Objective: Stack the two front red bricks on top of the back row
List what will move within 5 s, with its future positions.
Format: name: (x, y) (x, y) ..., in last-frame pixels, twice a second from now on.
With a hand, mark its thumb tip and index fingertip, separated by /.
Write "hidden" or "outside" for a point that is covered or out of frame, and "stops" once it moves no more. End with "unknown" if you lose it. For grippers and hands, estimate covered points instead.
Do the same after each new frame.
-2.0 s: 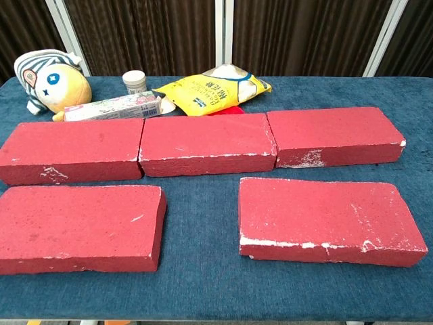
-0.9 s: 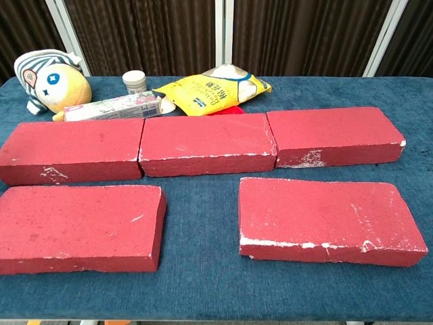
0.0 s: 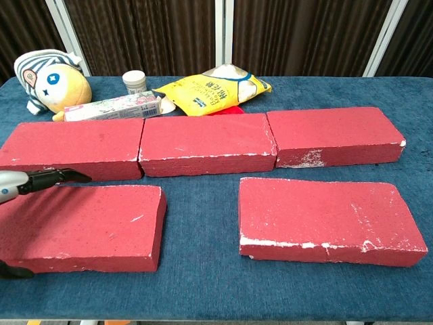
red foam brick: (76, 229) (76, 229) (76, 227) (77, 231) (62, 160) (83, 117) (115, 124) (126, 123) (133, 126) (135, 125) (135, 129)
left robot hand: (32, 274)/(91, 179) (45, 270)/(98, 182) (51, 267)/(102, 181) (50, 269)/(103, 181) (33, 197)/(79, 109) (69, 146)/(105, 76) (104, 147)/(138, 87) (118, 145)/(147, 87) (125, 148)/(153, 91) (126, 147)/(154, 89) (126, 152)/(155, 94)

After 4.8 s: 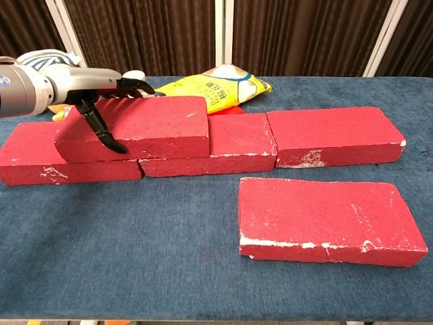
left robot hand: (126, 152)/(154, 93) (127, 152)/(156, 95) (126, 154)/(156, 97) (125, 155)/(157, 97) (127, 153)/(158, 94) (127, 149)/(159, 88) (104, 128)/(137, 58) outside outside outside outside
right robot hand: outside outside outside outside outside outside outside outside (392, 255)/(335, 161) (363, 257)/(311, 171) (349, 258)/(300, 175)

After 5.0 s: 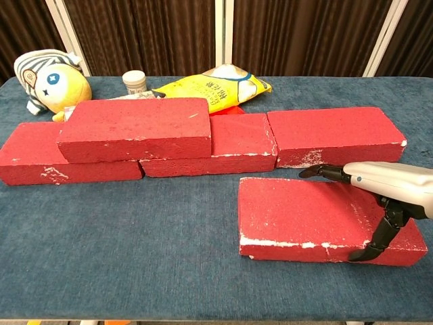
red brick with chipped white edge: (327, 222) (329, 221) (336, 205) (345, 151) (331, 104) (307, 107) (292, 115) (285, 118) (285, 121) (283, 122) (280, 123)
right robot hand: (349, 258)/(300, 175) (347, 256)/(299, 174) (354, 240)/(304, 156) (367, 183)/(314, 103) (354, 128)/(303, 63) (328, 126)/(278, 70) (312, 132)/(264, 80) (304, 135)/(258, 84) (304, 137)/(257, 86) (300, 138)/(255, 87) (297, 139)/(254, 88)

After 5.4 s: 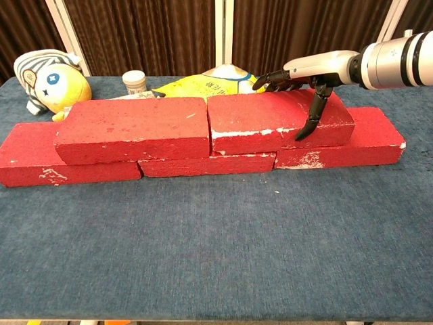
right robot hand: (296, 139)/(253, 89) (295, 139)/(252, 89) (294, 140)/(252, 89) (298, 142)/(255, 93) (300, 134)/(256, 81) (334, 115)/(291, 57) (345, 119)/(311, 64) (344, 120)/(313, 68) (335, 120)/(305, 66) (335, 118)/(304, 64) (348, 110)/(315, 52)

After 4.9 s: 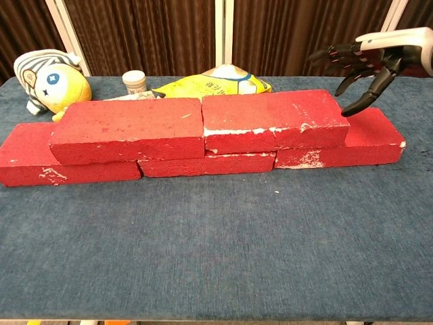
left robot hand: outside outside (55, 170)/(83, 89) (74, 156)/(94, 79) (81, 158)/(101, 80) (96, 155)/(114, 77) (101, 153)/(119, 75) (100, 153)/(119, 76) (95, 154)/(113, 78) (91, 152)/(109, 76) (83, 153)/(102, 75)
right robot hand: (342, 114)/(310, 58) (372, 96)/(336, 27) (409, 84)/(375, 5) (411, 88)/(377, 7) (410, 93)/(378, 14) (413, 93)/(379, 16) (414, 96)/(379, 21) (414, 98)/(379, 24) (413, 100)/(379, 27) stops

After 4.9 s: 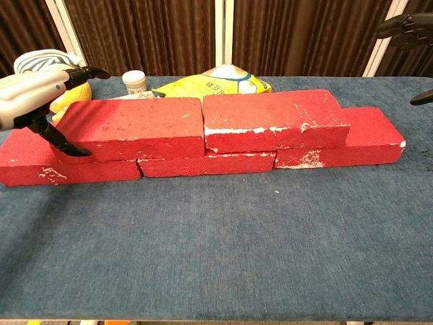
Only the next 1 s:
left robot hand: (90, 153)/(110, 77) (56, 151)/(73, 68) outside

